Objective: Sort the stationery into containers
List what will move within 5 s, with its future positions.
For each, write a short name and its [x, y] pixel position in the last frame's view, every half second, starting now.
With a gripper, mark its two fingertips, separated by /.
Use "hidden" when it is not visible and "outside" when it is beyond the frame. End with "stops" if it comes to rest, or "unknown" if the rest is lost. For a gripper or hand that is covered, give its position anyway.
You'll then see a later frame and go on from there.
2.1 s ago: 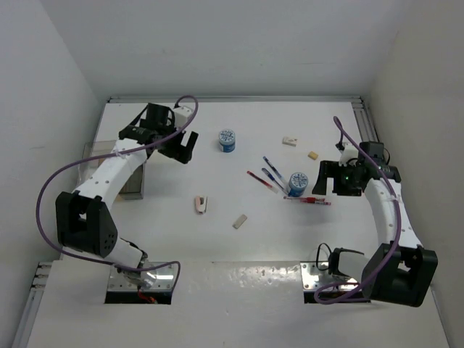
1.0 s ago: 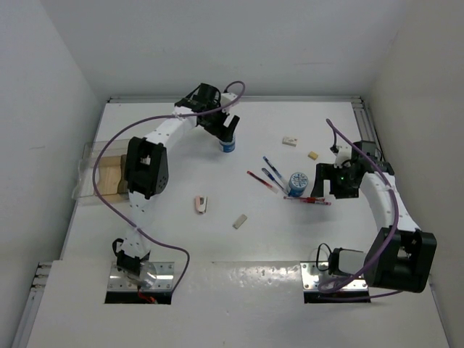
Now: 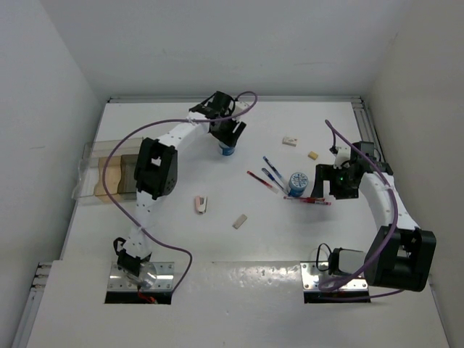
blue round jar: [227, 144] [146, 122] [88, 164] [87, 165] [89, 162] [94, 166] stops
blue round jar: [297, 184] [297, 184] [297, 184] [297, 184] [297, 184] [297, 184] [297, 184] [297, 184] [297, 184] [297, 184] [283, 182]
robot's left gripper: [222, 136]/[234, 145] [127, 112]/[147, 116] [75, 158]/[96, 157] [74, 161]/[93, 159] [79, 157]/[97, 155] [86, 162]/[103, 160] [81, 155]/[104, 152] [84, 137]/[108, 138] [127, 127]/[148, 136] [133, 130]/[155, 139] [135, 133]/[156, 142]
robot's right gripper: [312, 196]/[335, 197] [309, 195]/[331, 195] [304, 195]/[326, 194] [303, 196]/[325, 194] [303, 197]/[325, 196] [303, 199]/[325, 197] [307, 197]/[329, 193] [309, 203]/[331, 199] [299, 200]/[321, 194] [292, 191]/[311, 184] [293, 187]/[306, 181]

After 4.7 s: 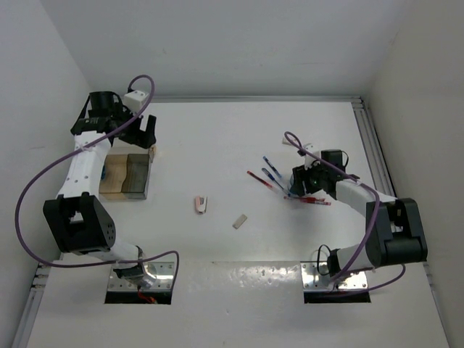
blue round jar: [297, 184] [274, 181] [250, 177] [229, 177] [221, 181] [222, 180] [222, 180] [212, 176] [147, 166] [100, 171] [90, 179]
robot's left gripper: [134, 132]/[156, 140] [135, 134]/[156, 143] [137, 134]/[158, 142] [134, 140]/[155, 145] [153, 152]/[170, 161] [204, 161]/[217, 176] [218, 167]/[231, 182] [215, 169]/[226, 181] [128, 144]/[147, 149] [86, 171]/[106, 170] [74, 173]/[94, 172]
robot's right gripper: [293, 188]/[306, 182] [293, 186]/[305, 179] [272, 170]/[283, 161] [224, 190]/[231, 179] [224, 187]/[237, 173] [280, 168]/[299, 160] [293, 185]/[312, 182] [296, 186]/[315, 184] [293, 188]/[311, 186] stops

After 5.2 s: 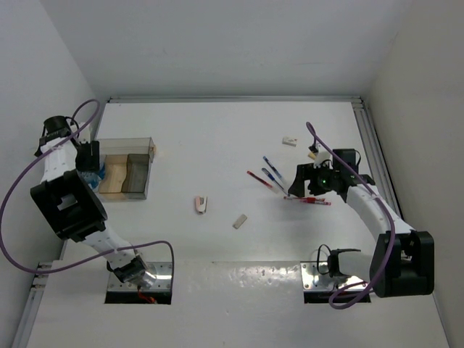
pink mini stapler: [201, 204] [201, 204] [201, 204] [201, 204] [201, 204] [201, 204] [196, 186] [156, 170] [120, 157] [120, 167] [125, 172]
robot's left gripper: [77, 173]/[97, 172] [86, 175]/[104, 174] [92, 168]/[114, 167] [177, 164]/[191, 176] [195, 196]/[211, 205] [196, 201]/[208, 208] [195, 184]/[202, 188] [135, 140]/[143, 141] [118, 158]/[126, 158] [113, 166]/[127, 167] [138, 146]/[152, 151]
robot's right gripper: [289, 190]/[307, 187] [290, 191]/[307, 187] [290, 195]/[308, 190] [291, 201]/[308, 197] [292, 203]/[309, 198] [292, 204]/[310, 200] [292, 204]/[310, 200] [291, 200]/[309, 196] stops

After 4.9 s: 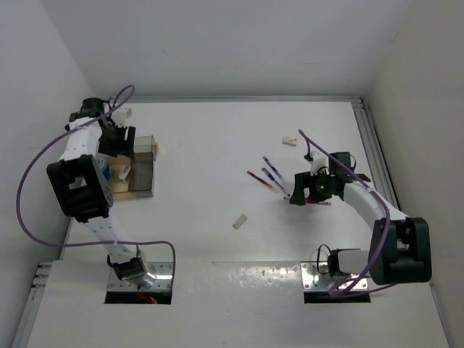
grey eraser: [240, 221] [240, 221] hidden [240, 220] [207, 188] [135, 157] hidden hidden hidden hidden hidden
small yellow eraser: hidden [313, 155] [313, 155] [313, 155] [313, 155] [313, 155] [313, 155] [313, 155] [313, 155] hidden [296, 155]
robot's left gripper: [119, 156]/[135, 158] [223, 183]/[228, 195] [231, 219]/[237, 231] [239, 217]/[244, 226] [228, 205]/[230, 207] [136, 151]/[139, 152] [115, 178]/[119, 178] [116, 175]/[129, 177] [131, 161]/[143, 164] [141, 156]/[151, 159] [141, 157]/[151, 160]
robot's right gripper: [291, 201]/[308, 197] [298, 200]/[316, 198] [305, 199]/[323, 201] [306, 199]/[324, 202] [306, 196]/[324, 198] [298, 198]/[316, 197] [297, 197]/[315, 195] [302, 196]/[319, 191] [308, 159]/[325, 155] [309, 156]/[322, 152] [312, 158]/[316, 156]

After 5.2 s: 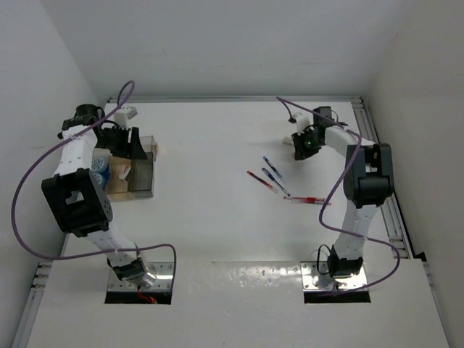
small yellow eraser: [296, 155] [221, 174] hidden [221, 179] [221, 179] [221, 179] [221, 179] hidden hidden hidden [194, 164]
white eraser: [290, 141] [290, 141] [290, 141] [290, 141] [290, 141] [290, 141] [289, 143] [287, 145] [284, 148] [279, 149] [272, 149]
robot's left gripper: [137, 156]/[147, 158] [133, 155]/[143, 157] [141, 153]/[151, 157] [198, 164]/[206, 173] [211, 179]/[219, 187] [209, 174]/[217, 181] [206, 171]/[216, 178] [211, 176]/[220, 185] [213, 178]/[223, 187] [218, 174]/[226, 181] [207, 173]/[213, 177]
robot's right gripper: [296, 158]/[300, 156] [224, 175]/[226, 171] [221, 183]/[230, 171] [269, 134]/[285, 127] [284, 139]/[302, 135] [286, 144]/[304, 139] [283, 143]/[293, 140] [286, 150]/[290, 148] [286, 152]/[290, 150] [285, 153]/[290, 151] [279, 149]/[283, 147]

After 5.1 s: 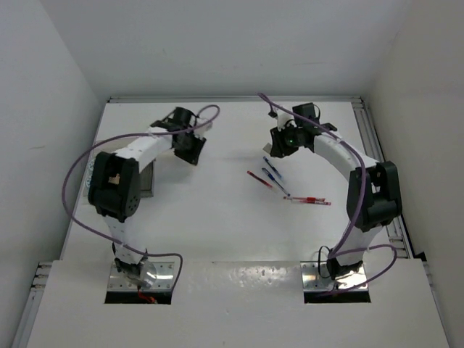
white eraser: [270, 149] [243, 170] [224, 182] [210, 181] hidden hidden hidden hidden [164, 165] [139, 174] [137, 182]
robot's left gripper: [191, 161]/[197, 164] [147, 156]/[154, 157] [138, 161]/[150, 163] [143, 155]/[155, 159] [178, 165]/[186, 175] [211, 174]/[214, 185] [215, 181]/[217, 191] [211, 183]/[212, 190] [162, 152]/[167, 157] [137, 173]/[143, 176] [137, 178]/[145, 181]
robot's right gripper: [273, 154]/[277, 151] [248, 172]/[251, 169] [228, 186]/[232, 182] [213, 188]/[221, 180] [229, 184]/[242, 172] [273, 185]/[288, 178] [287, 186]/[303, 182] [292, 189]/[307, 185] [293, 192]/[308, 188] [286, 184]/[298, 181] [277, 169]/[284, 167]

